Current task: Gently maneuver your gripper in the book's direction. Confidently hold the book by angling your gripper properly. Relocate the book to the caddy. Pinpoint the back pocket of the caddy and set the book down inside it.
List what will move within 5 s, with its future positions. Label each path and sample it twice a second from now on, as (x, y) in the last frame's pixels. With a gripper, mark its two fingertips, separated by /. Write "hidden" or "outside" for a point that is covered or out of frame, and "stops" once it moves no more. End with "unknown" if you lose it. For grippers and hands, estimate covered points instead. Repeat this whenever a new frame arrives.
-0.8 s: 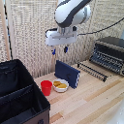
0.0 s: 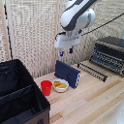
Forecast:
dark blue book: (67, 74) (67, 74) (67, 74) (67, 74) (67, 74) (67, 74) (68, 69) (68, 57) (70, 48) (72, 40) (70, 36)
gripper: (71, 53)/(63, 55) (72, 57)/(65, 59) (72, 63)/(64, 66) (73, 69)/(65, 71) (71, 71)/(65, 72) (68, 72)/(64, 72) (70, 66)/(66, 67) (70, 55)/(66, 55) (71, 47)/(67, 47) (74, 37)/(70, 36) (72, 34)/(68, 33)

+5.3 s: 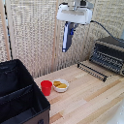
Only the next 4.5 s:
dark blue book: (67, 36) (65, 34) (56, 35) (44, 39) (32, 43) (22, 39) (16, 43) (11, 50) (5, 56) (0, 62)
gripper: (71, 34)/(67, 33) (68, 33)/(64, 32) (59, 33)/(55, 32) (46, 37)/(44, 36) (36, 40)/(33, 38) (26, 36)/(23, 34) (20, 39)/(18, 38) (12, 37)/(10, 35) (4, 42)/(1, 40) (0, 58)/outside

